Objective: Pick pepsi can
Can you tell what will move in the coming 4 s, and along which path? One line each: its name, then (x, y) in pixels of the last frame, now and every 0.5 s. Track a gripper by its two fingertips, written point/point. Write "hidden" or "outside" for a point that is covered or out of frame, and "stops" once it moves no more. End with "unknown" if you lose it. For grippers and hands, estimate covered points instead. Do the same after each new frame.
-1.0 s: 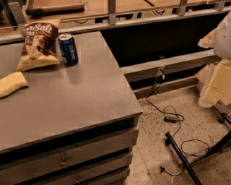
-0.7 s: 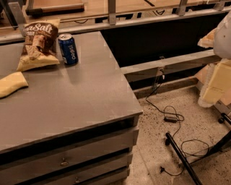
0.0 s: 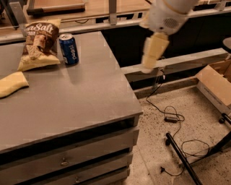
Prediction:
white robot gripper with yellow fingers: (146, 70)/(144, 61) (126, 67)/(124, 57) (113, 62)/(112, 52) (105, 56)/(104, 47) (92, 48)/(92, 40) (78, 45)/(78, 36) (66, 46)/(67, 37) (64, 52)/(65, 42) (64, 51)/(65, 43)

